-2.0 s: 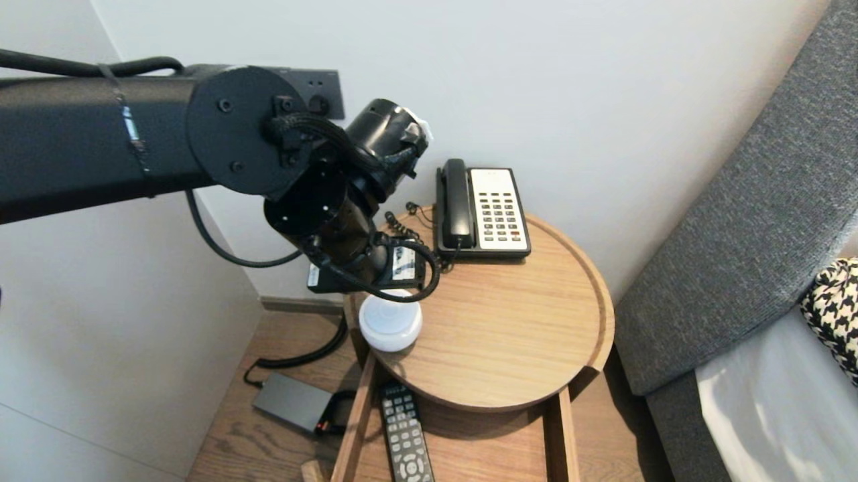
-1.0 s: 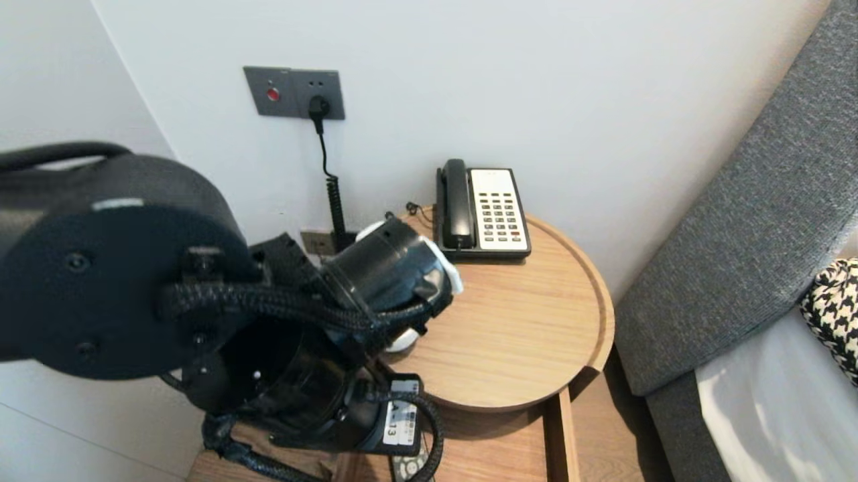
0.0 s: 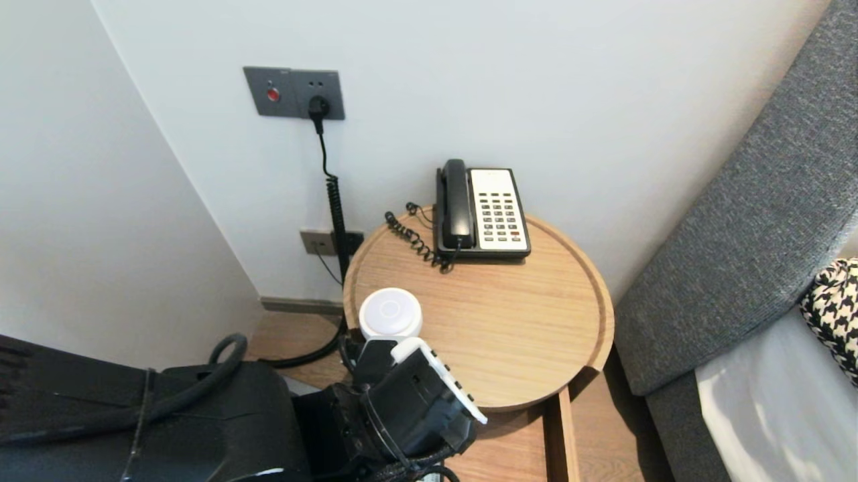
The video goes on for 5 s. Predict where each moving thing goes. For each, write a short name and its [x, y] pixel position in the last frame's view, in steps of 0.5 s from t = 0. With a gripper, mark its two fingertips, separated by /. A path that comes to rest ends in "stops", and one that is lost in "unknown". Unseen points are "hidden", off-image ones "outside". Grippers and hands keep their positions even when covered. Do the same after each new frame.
robot's left gripper: [404, 448]/[413, 449] [377, 456]/[433, 459] [370, 456]/[439, 457] [378, 451]/[451, 453] [383, 451]/[458, 453] [395, 455]/[441, 456] [418, 453]/[420, 453] [419, 451]/[421, 451] [414, 444]/[415, 444] [418, 436]/[419, 436] [412, 435]/[458, 436]

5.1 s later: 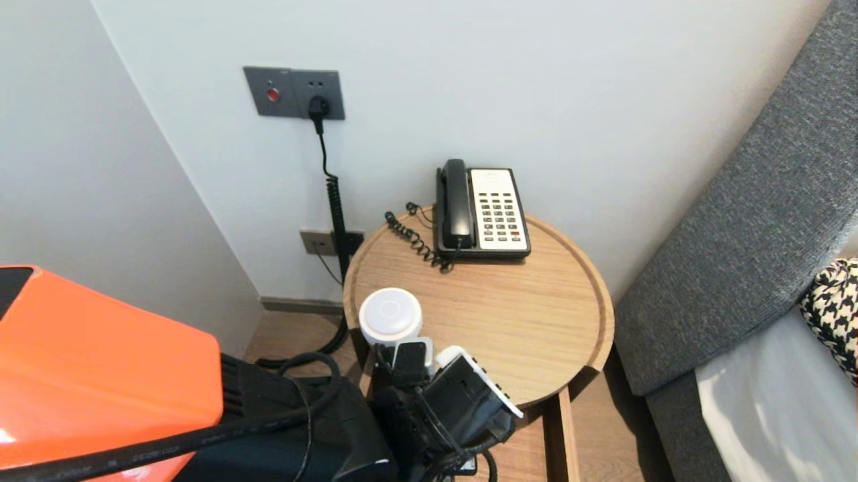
robot's left gripper: [411, 432]/[464, 432] [407, 432]/[473, 430] [408, 435]/[479, 434] [406, 443]/[479, 443] [408, 444]/[479, 445] [423, 445]/[458, 447] [420, 447]/[455, 448] [418, 443]/[453, 445] [413, 445]/[448, 449] [430, 435]/[465, 447] [462, 430]/[495, 451]

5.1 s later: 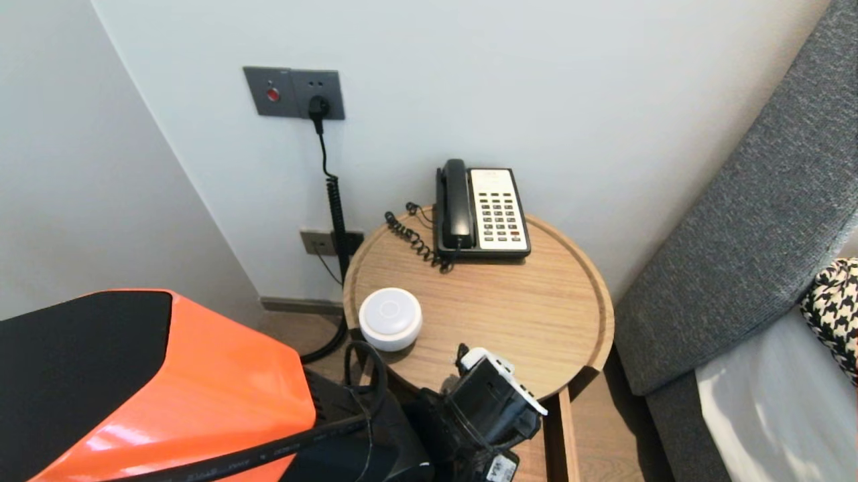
black remote control: hidden hidden [479, 467] [477, 475] hidden hidden [515, 423] [513, 368] [513, 332] stops
robot's left gripper: [466, 434]/[499, 457] [482, 429]/[511, 460] [478, 441]/[503, 478] [473, 449]/outside [487, 461]/outside [503, 448]/outside [517, 387]/[554, 428] [504, 325]/[541, 352] [504, 311]/[538, 333] [508, 307]/[540, 327] [506, 314]/[536, 334]

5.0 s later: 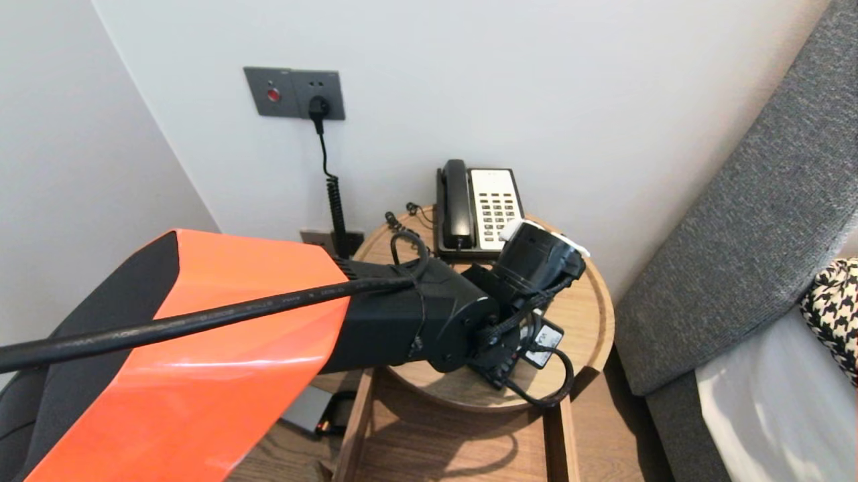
robot's left gripper: [506, 314]/[536, 334] [506, 315]/[536, 334] [498, 304]/[546, 333] [488, 268]/[555, 300] [430, 219]/[470, 231] [308, 318]/[309, 319] outside outside outside outside outside

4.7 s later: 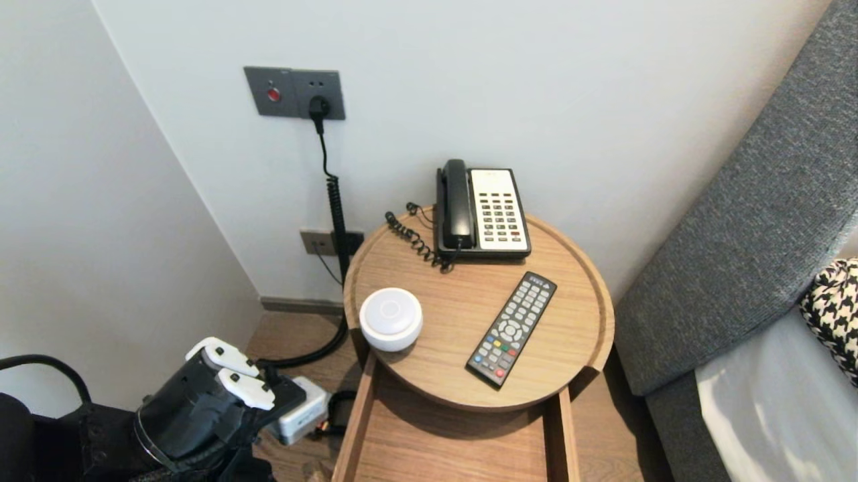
curved wooden drawer: [457, 457] [458, 455] [460, 449] [463, 436] [466, 425] [469, 415] [471, 407] stops
robot's left gripper: outside outside outside [357, 469]/[358, 470] [373, 431]/[374, 432] [374, 411]/[376, 412] [383, 395]/[384, 395] [387, 390]/[388, 390] [386, 392]/[387, 393] [365, 422]/[366, 423] [262, 438]/[263, 438]

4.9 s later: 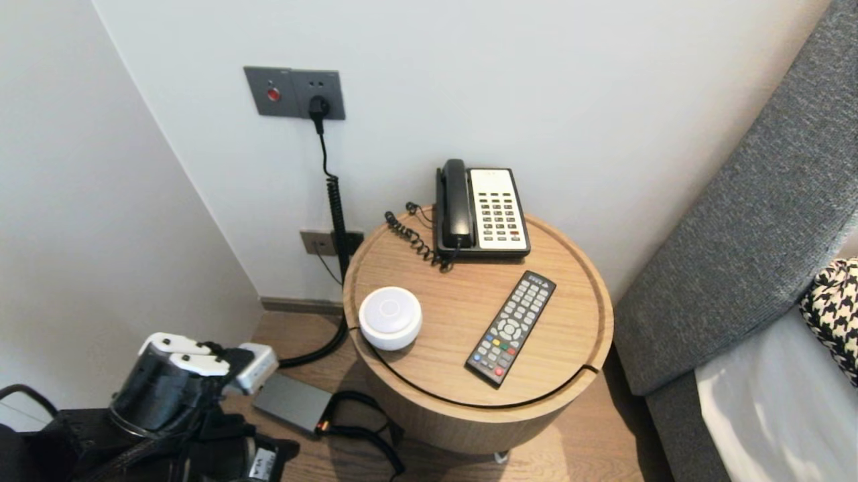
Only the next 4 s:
robot's left gripper: [298, 448]/[299, 449] [174, 419]/[176, 419] outside outside outside outside outside stops

